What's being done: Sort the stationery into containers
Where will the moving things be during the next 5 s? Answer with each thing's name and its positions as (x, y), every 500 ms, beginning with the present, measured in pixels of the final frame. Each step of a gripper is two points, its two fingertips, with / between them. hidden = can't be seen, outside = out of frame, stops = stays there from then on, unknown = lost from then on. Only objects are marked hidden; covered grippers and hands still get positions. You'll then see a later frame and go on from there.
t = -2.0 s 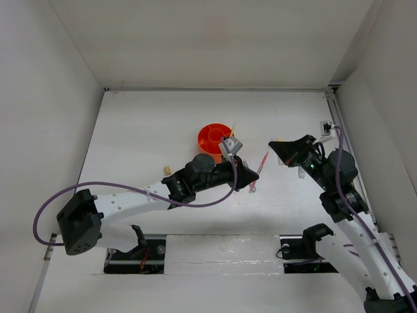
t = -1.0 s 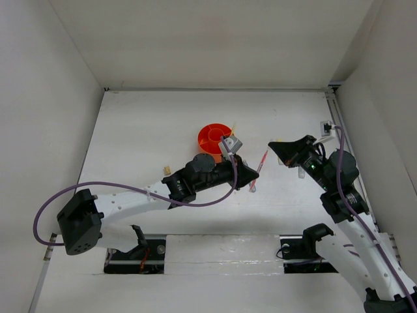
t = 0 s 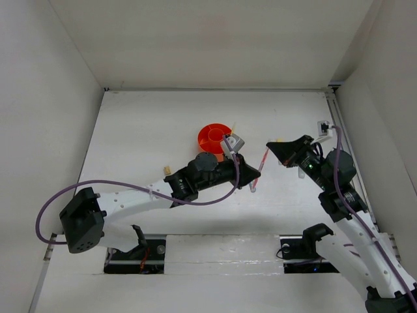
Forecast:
pink pen: (261, 168) (261, 166) (260, 165) (260, 164) (260, 164) (260, 163) (258, 162) (254, 161) (252, 162) (251, 162) (254, 154)
clear pen cap: (268, 143) (268, 141) (267, 141) (267, 141) (268, 141) (265, 141) (261, 140) (257, 141) (255, 142) (254, 143) (260, 137)
robot's left gripper: (259, 172)/(260, 172) (260, 169)/(260, 169) (258, 168)/(259, 169) (258, 167)/(259, 168) (259, 165)/(260, 166) (260, 163)/(261, 164) (258, 162)/(259, 162) (255, 162)/(256, 163) (251, 163)/(252, 164) (249, 164)/(250, 165) (253, 156)/(253, 157)
robot's right gripper: (268, 143)/(268, 143) (268, 140)/(268, 140) (266, 140)/(266, 140) (267, 140)/(267, 140) (268, 141)/(268, 141) (264, 140)/(264, 140) (259, 140)/(259, 140) (258, 141)/(258, 141) (254, 143)/(254, 143) (253, 144)/(253, 144) (249, 153)/(258, 151)

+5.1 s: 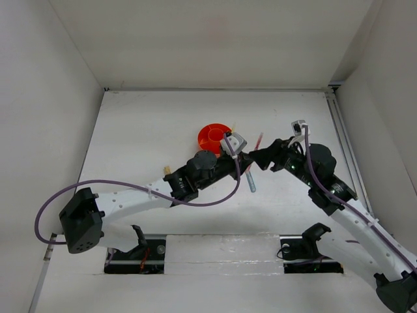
pink pen: (255, 153) (244, 140) (234, 130) (234, 128) (233, 130) hidden (229, 136) stops
clear pen cap: (261, 137) (248, 124) (238, 113) (238, 112) (237, 114) hidden hidden (232, 125) stops
yellow highlighter: hidden (280, 152) (280, 152) (280, 152) (280, 152) (280, 152) (280, 152) (280, 152) (280, 152) (277, 153) (260, 157)
robot's left gripper: (253, 156)/(253, 157) (244, 144)/(245, 145) (234, 126)/(235, 126) (233, 128)/(234, 128) (230, 135)/(231, 136) (223, 128)/(235, 132) (200, 111)/(226, 111) (188, 131)/(213, 123) (191, 136)/(215, 129) (191, 137)/(215, 131) (202, 140)/(225, 138)
robot's right gripper: (249, 153)/(259, 151) (256, 155)/(271, 149) (261, 161)/(277, 153) (260, 162)/(276, 154) (260, 162)/(276, 154) (258, 162)/(274, 154) (254, 155)/(274, 149) (267, 145)/(287, 146) (268, 152)/(286, 154) (280, 155)/(281, 155) (260, 159)/(264, 158)

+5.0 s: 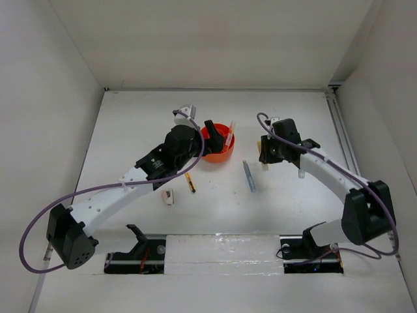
yellow highlighter: (263, 156) (238, 162) (234, 158) (228, 143) hidden hidden hidden hidden hidden hidden hidden
robot's left gripper: (201, 140)/(224, 138) (218, 136)/(238, 140) (220, 137)/(239, 142) (232, 134)/(235, 135) (221, 100)/(225, 100) (220, 100)/(223, 100) (218, 107)/(222, 107) (214, 119)/(219, 119) (206, 111)/(227, 108) (200, 110)/(224, 104) (198, 115)/(223, 109)
robot's right gripper: (261, 159)/(266, 159) (235, 165)/(239, 164) (230, 158)/(234, 156) (223, 158)/(237, 148) (254, 152)/(275, 144) (262, 161)/(284, 152) (263, 161)/(284, 153) (262, 161)/(284, 152) (261, 160)/(283, 153) (291, 151)/(314, 157) (293, 161)/(313, 166)

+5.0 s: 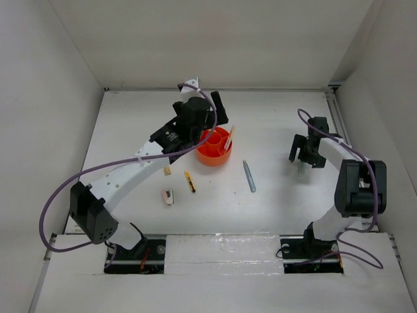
green highlighter: (302, 165) (299, 163) (254, 142) (242, 140) hidden hidden hidden (216, 124) (218, 130) stops
robot's left gripper: (198, 115)/(223, 109) (199, 115)/(224, 110) (222, 122)/(245, 121) (228, 123)/(247, 123) (240, 117)/(243, 117) (211, 98)/(214, 98) (213, 104)/(216, 104) (214, 112)/(217, 111) (210, 118)/(222, 116) (196, 97)/(220, 90) (166, 132)/(188, 119)
robot's right gripper: (293, 161)/(313, 166) (296, 165)/(301, 166) (252, 144)/(257, 143) (238, 142)/(242, 140) (234, 141)/(250, 134) (253, 146)/(272, 139) (253, 148)/(271, 141) (253, 148)/(271, 141) (252, 148)/(271, 141) (253, 149)/(272, 143) (247, 161)/(268, 156)

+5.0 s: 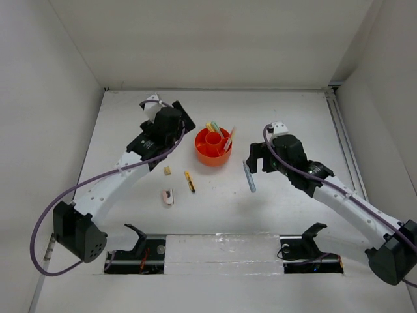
robot's left gripper: (166, 132)/(188, 119) (162, 147)/(182, 133) (157, 156)/(176, 140) (147, 175)/(163, 156) (155, 174)/(172, 160) (161, 173)/(173, 166) (165, 169)/(169, 167) (166, 169)/(169, 167) (175, 129)/(179, 127) (196, 122)/(199, 121) (201, 127)/(204, 126)
robot's right gripper: (247, 161)/(268, 156) (247, 175)/(266, 172) (233, 187)/(251, 180) (186, 194)/(205, 184) (189, 191)/(208, 180) (203, 190)/(222, 178) (212, 186)/(231, 174) (219, 184)/(238, 173) (226, 184)/(245, 173) (232, 184)/(252, 174) (234, 184)/(253, 174)

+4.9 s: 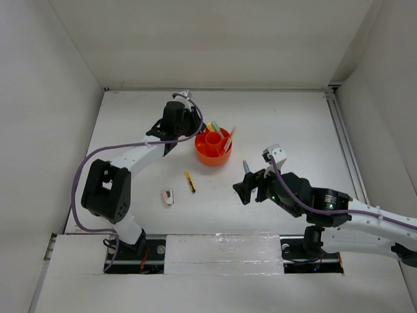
pink and white mini stapler: (167, 197) (167, 197) (167, 197) (167, 197) (167, 197) hidden hidden hidden hidden (216, 168) (208, 163)
robot's left gripper: (201, 126)/(204, 126) (201, 129)/(204, 129) (199, 132)/(206, 131) (180, 128)/(199, 122) (147, 149)/(165, 131) (118, 162)/(138, 142) (112, 163)/(131, 142) (113, 162)/(133, 141) (148, 155)/(167, 142) (190, 148)/(200, 145) (195, 148)/(204, 150)
robot's right gripper: (234, 184)/(253, 174) (233, 184)/(253, 174) (232, 185)/(252, 175) (228, 187)/(248, 176) (190, 193)/(210, 180) (158, 204)/(176, 191) (159, 205)/(173, 196) (166, 201)/(173, 197) (198, 186)/(205, 181) (214, 172)/(221, 167) (203, 169)/(210, 163)

